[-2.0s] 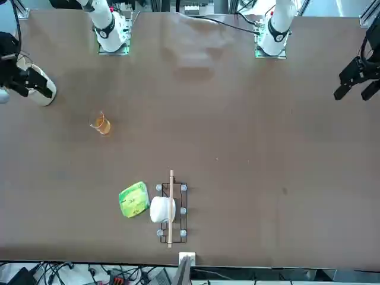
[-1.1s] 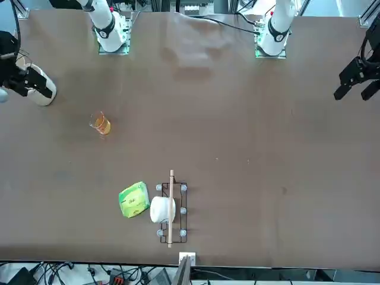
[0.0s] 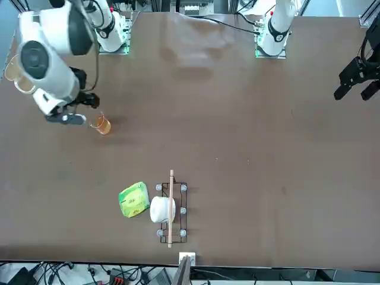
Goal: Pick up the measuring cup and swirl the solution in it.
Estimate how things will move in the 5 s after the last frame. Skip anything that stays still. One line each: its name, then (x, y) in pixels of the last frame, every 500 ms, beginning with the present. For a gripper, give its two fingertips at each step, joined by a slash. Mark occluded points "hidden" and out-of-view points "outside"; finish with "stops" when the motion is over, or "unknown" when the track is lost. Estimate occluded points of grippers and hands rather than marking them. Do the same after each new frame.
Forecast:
left gripper: (96, 108)/(99, 102) (103, 99)/(111, 93) (95, 102)/(111, 97) (91, 105)/(110, 101) (93, 109)/(109, 106) (95, 112)/(109, 109) (96, 113)/(109, 110) stops

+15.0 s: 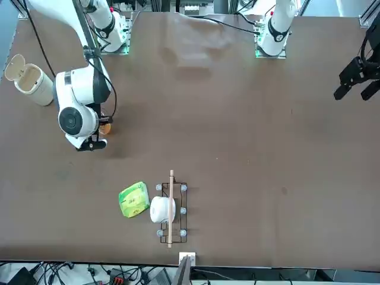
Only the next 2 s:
left gripper: (107, 125)/(113, 120) (106, 123)/(110, 118) (93, 116)/(94, 109) (75, 111)/(75, 106) (56, 112)/(58, 107)

